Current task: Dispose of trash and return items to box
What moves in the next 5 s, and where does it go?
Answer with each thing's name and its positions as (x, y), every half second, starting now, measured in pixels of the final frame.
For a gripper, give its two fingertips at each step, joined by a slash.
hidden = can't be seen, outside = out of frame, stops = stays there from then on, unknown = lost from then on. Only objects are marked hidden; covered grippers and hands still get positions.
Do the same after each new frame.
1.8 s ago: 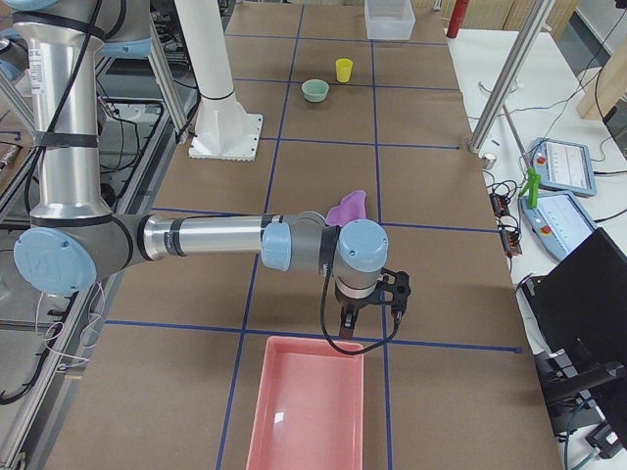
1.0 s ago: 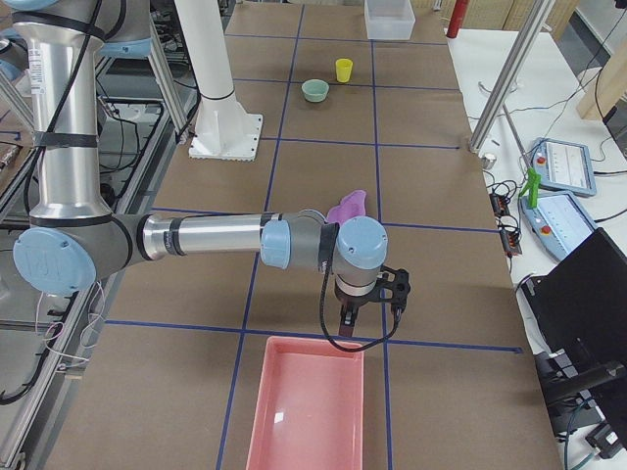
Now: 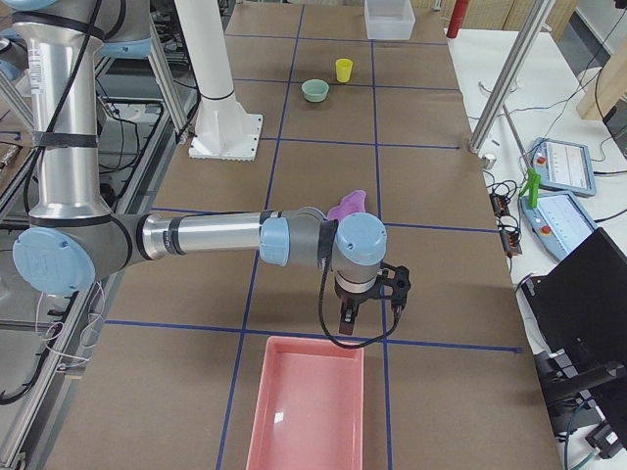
yellow cup: (344, 70) (344, 70) (344, 70) (344, 70) (344, 70) (344, 70) (344, 70) (344, 70) (346, 63) (350, 51) (354, 40)
robot's left gripper: outside outside outside outside/(365, 4) (367, 24)/(371, 30) (355, 44)/(359, 51) (344, 55)/(346, 63) (341, 59)/(343, 67) (340, 65)/(341, 71) (339, 68)/(339, 68) (348, 45)/(348, 46)

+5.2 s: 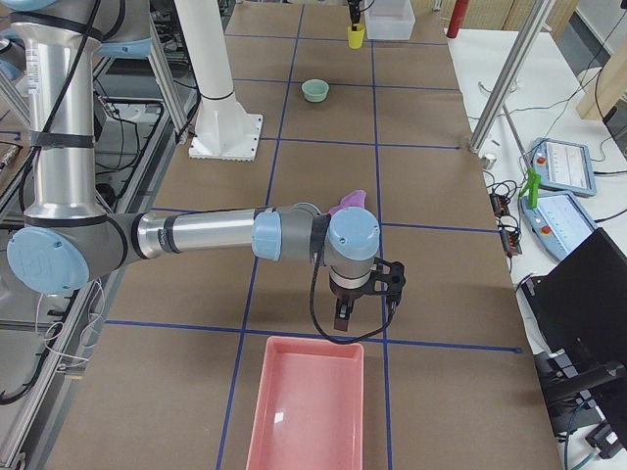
yellow cup: (356, 36) (367, 24) (379, 13) (391, 1) (385, 9) (379, 18) (374, 23) stops
robot's left gripper: (354, 35)/(354, 35) (379, 1)/(379, 2) outside outside (381, 19)/(381, 20) (373, 25)/(373, 25) (370, 25)/(370, 26) (373, 17)/(374, 23) (381, 6)/(383, 12) outside (379, 20)/(385, 25)

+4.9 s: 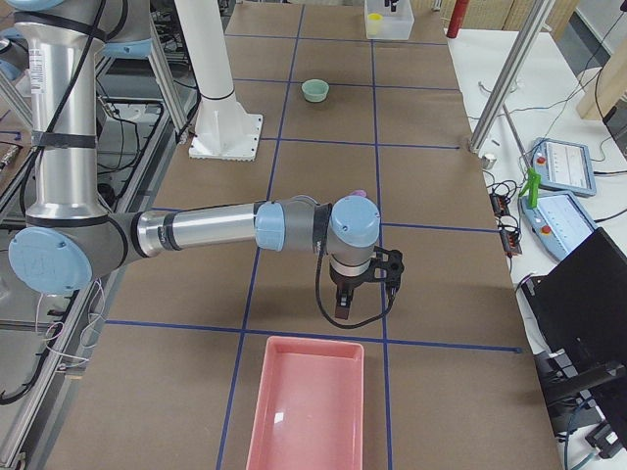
light green bowl: (315, 90) (315, 90) (315, 90) (315, 90) (314, 90) (313, 88) (311, 85) (324, 69) (353, 39) (381, 8) hidden
robot's left gripper: (385, 12)/(391, 17) (356, 47)/(362, 53) (335, 73)/(340, 81) (323, 80)/(326, 88) (316, 79)/(319, 88) (311, 83)/(313, 92) (311, 90)/(311, 90) (312, 70)/(312, 70) (349, 39)/(349, 40) (377, 9)/(378, 9) (378, 0)/(379, 0)

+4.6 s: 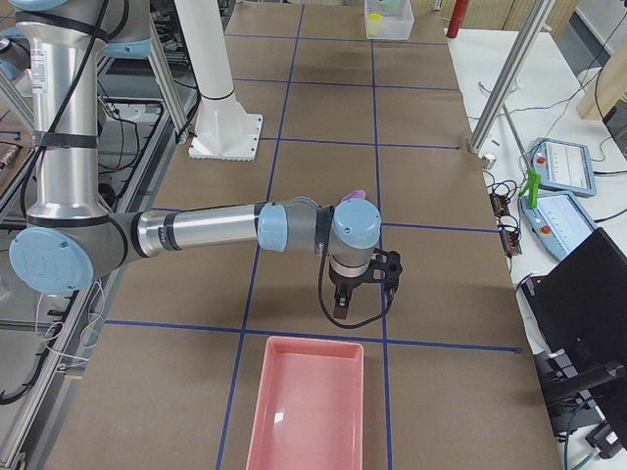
light green bowl: (388, 1) hidden hidden (395, 0) (393, 6) (391, 12) (390, 17) stops
robot's left gripper: (378, 5)/(379, 5) (378, 0)/(379, 0) outside (383, 2)/(383, 2) (382, 12)/(383, 11) (379, 17)/(379, 17) (376, 17)/(382, 16) (373, 13)/(388, 11) (378, 3)/(393, 0) outside outside

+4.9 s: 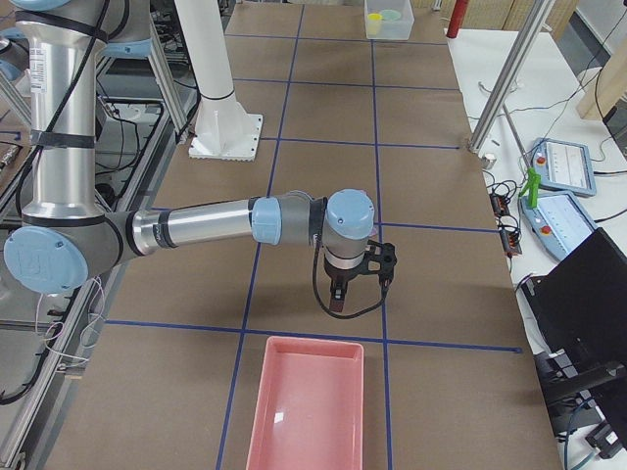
robot's left gripper: outside outside outside outside outside/(367, 2) stops
robot's right gripper: (341, 272)/(337, 306) (340, 273)/(335, 307) (339, 274)/(334, 307) (339, 252)/(337, 285) (342, 203)/(342, 232) (343, 192)/(348, 218) (350, 184)/(355, 206) (349, 192)/(354, 213) (350, 201)/(356, 219) (358, 201)/(359, 205) (367, 188)/(367, 189)

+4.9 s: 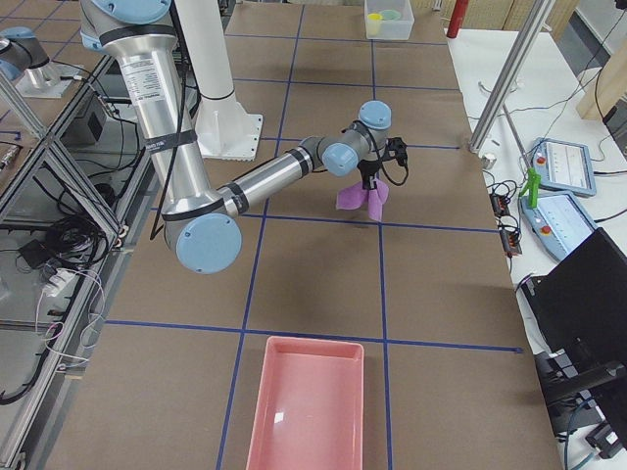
purple cloth: (363, 199) (352, 254) (340, 310) (328, 366) (308, 396) (304, 416) (306, 423) stops
robot's left gripper: outside/(367, 3) outside/(366, 4) outside/(366, 4) outside/(366, 3) outside/(367, 3) outside/(367, 3) outside/(367, 3) outside/(366, 3) outside/(355, 1) outside outside
robot's right gripper: (365, 189)/(365, 190) (375, 200)/(375, 201) (361, 260)/(361, 261) (326, 349)/(326, 351) (303, 393)/(302, 394) (305, 408)/(305, 410) (314, 394)/(312, 423) (336, 352)/(336, 395) (355, 308)/(352, 347) (352, 299)/(350, 336) (347, 305)/(344, 343)

